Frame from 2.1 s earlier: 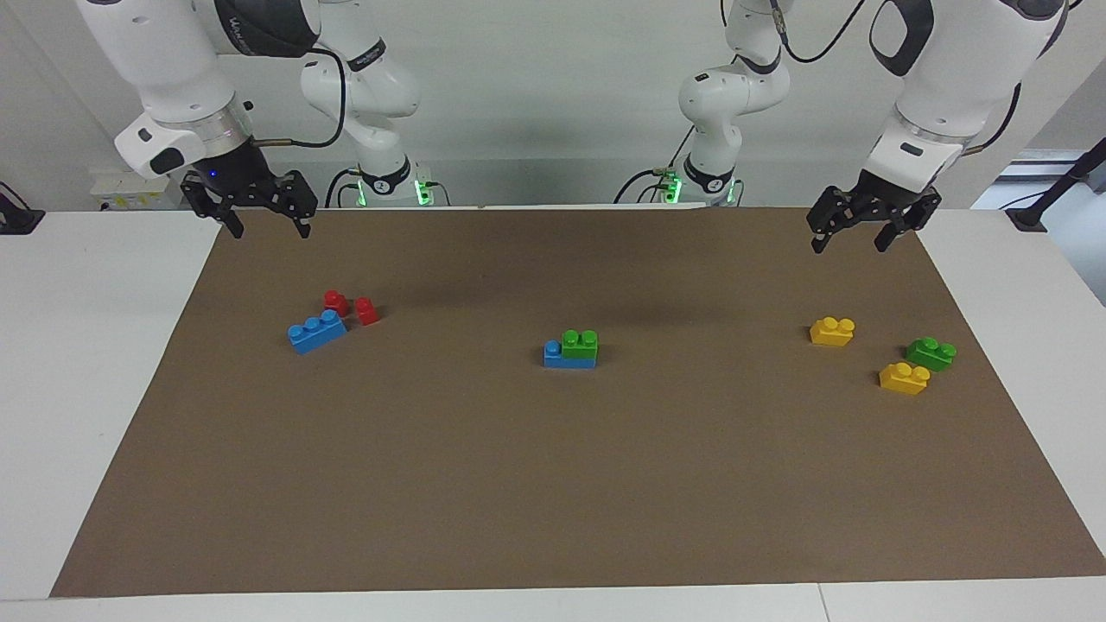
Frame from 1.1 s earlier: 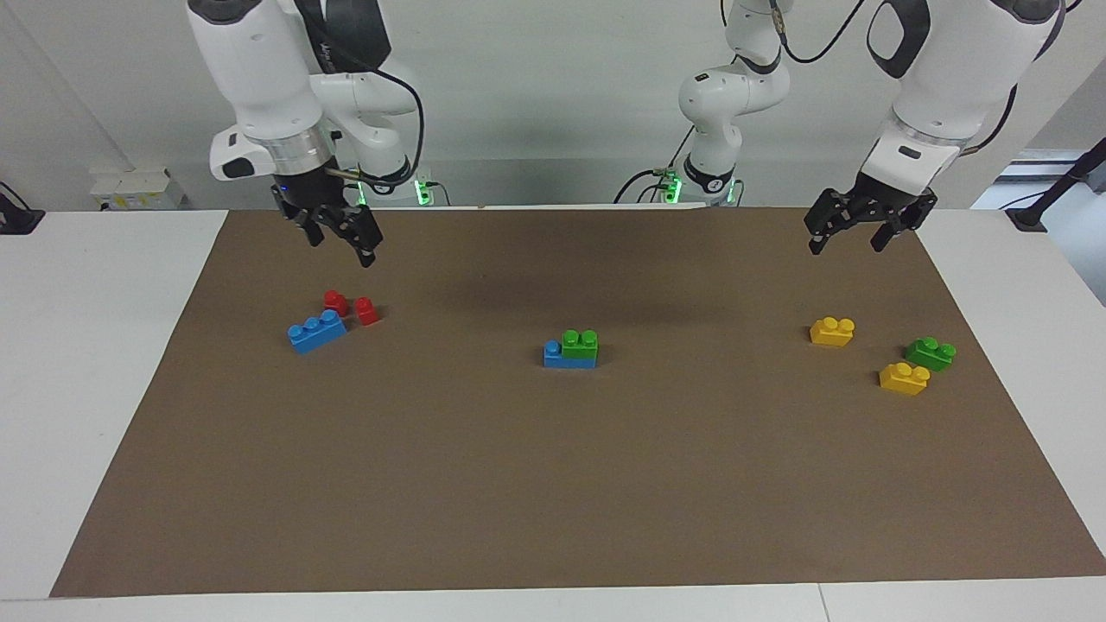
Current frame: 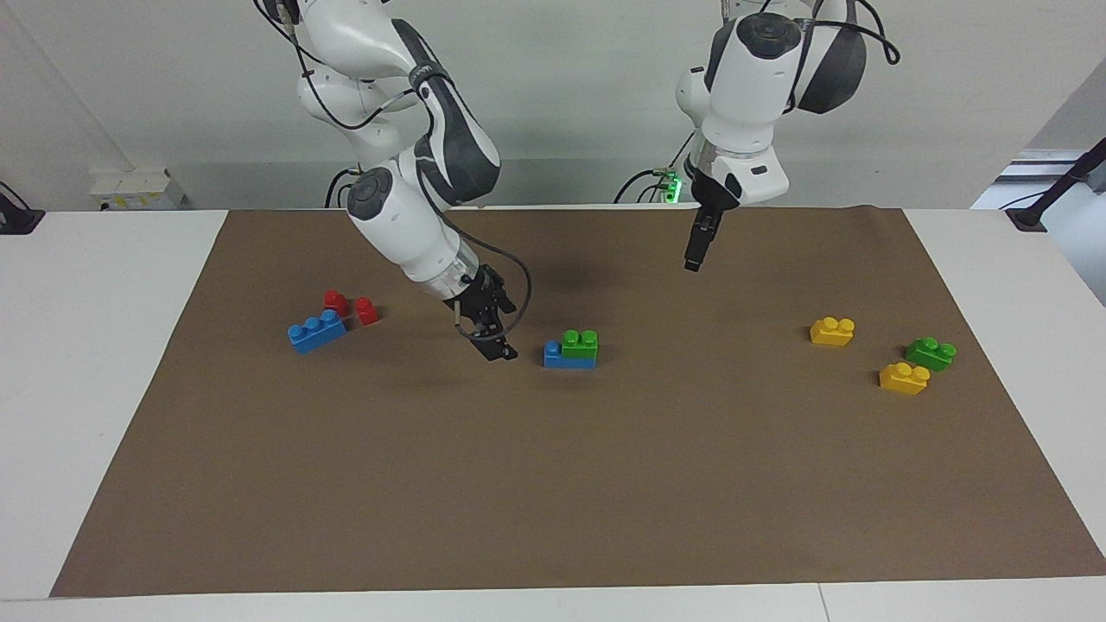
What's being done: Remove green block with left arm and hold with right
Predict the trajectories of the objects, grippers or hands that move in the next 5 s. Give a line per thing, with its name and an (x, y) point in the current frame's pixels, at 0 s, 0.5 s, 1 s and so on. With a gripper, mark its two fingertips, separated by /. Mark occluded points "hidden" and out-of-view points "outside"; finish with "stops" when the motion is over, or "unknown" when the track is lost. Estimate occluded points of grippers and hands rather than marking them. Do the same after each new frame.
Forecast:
green block: (581, 344) (581, 344) (582, 348) (584, 356) (582, 357) (584, 355) (589, 353) (591, 351) (627, 317) (707, 291) (791, 279)
long blue block: (570, 356) (571, 356) (572, 360) (574, 368) (574, 369) (576, 367) (580, 365) (581, 366) (579, 366) (478, 368) (346, 366)
robot's left gripper: (694, 269)/(707, 233) (628, 305)/(621, 268) (601, 332)/(591, 296) (593, 350)/(582, 314) (593, 357)/(581, 320) (592, 365)/(581, 329) (591, 362)/(588, 348) (592, 359)/(589, 346) (629, 327)/(625, 314) (716, 299)/(715, 284) (795, 287)/(797, 273)
robot's right gripper: (512, 313)/(513, 355) (542, 330)/(545, 370) (552, 345)/(554, 381) (557, 360)/(557, 374) (557, 360)/(556, 375) (559, 359)/(559, 373) (562, 357)/(562, 371) (562, 357)/(562, 372) (560, 359)/(560, 373) (444, 364)/(447, 380) (323, 363)/(324, 378)

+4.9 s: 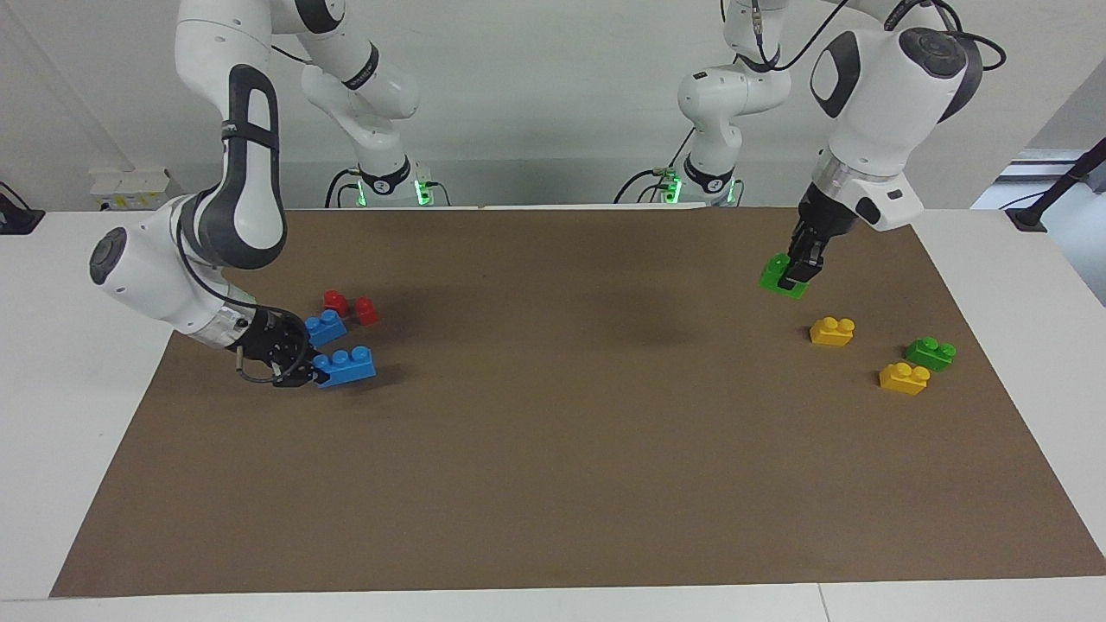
green block: (785, 276) (828, 294) (849, 349) (844, 390) (841, 405) stops
robot's left gripper: (786, 286)/(787, 272) (832, 307)/(836, 294) (852, 363)/(855, 349) (850, 402)/(849, 388) (847, 412)/(846, 398) (850, 421)/(854, 387) (857, 414)/(873, 381) (849, 368)/(885, 340) (842, 313)/(890, 293) (855, 306)/(903, 285) (854, 295)/(903, 275)
robot's right gripper: (327, 364)/(328, 379) (339, 361)/(340, 375) (345, 361)/(346, 376) (317, 346)/(325, 382) (274, 284)/(315, 301) (250, 232)/(309, 236) (246, 240)/(305, 243) (238, 240)/(298, 244) stops

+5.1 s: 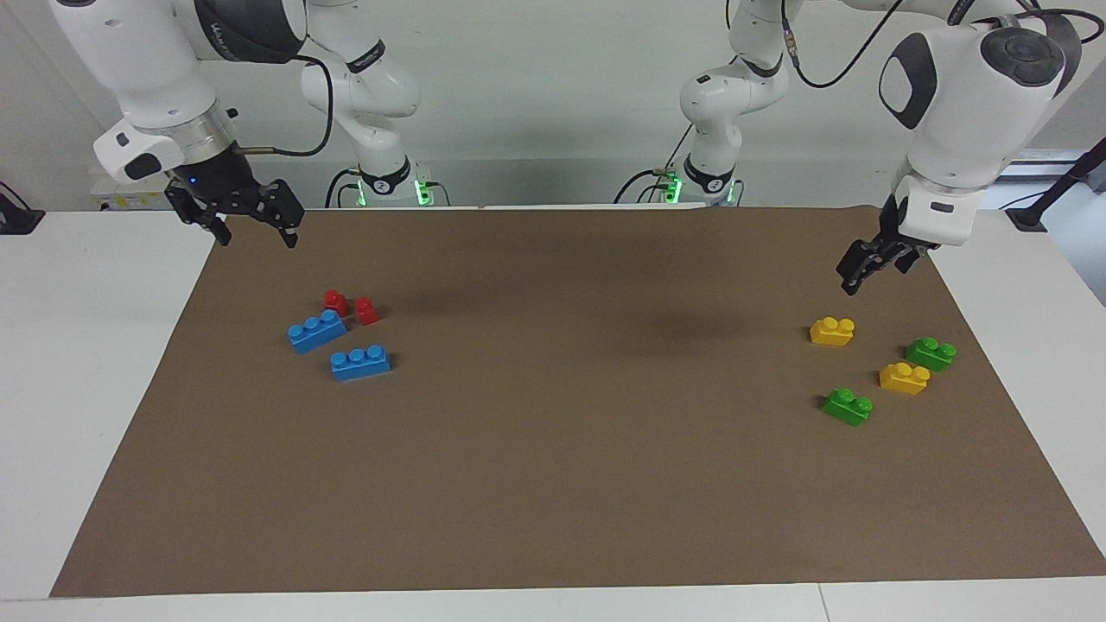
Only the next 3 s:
robot's left gripper: (853, 289)/(902, 269) (855, 246)/(912, 229) (846, 218)/(904, 208) (830, 216)/(884, 210) stops

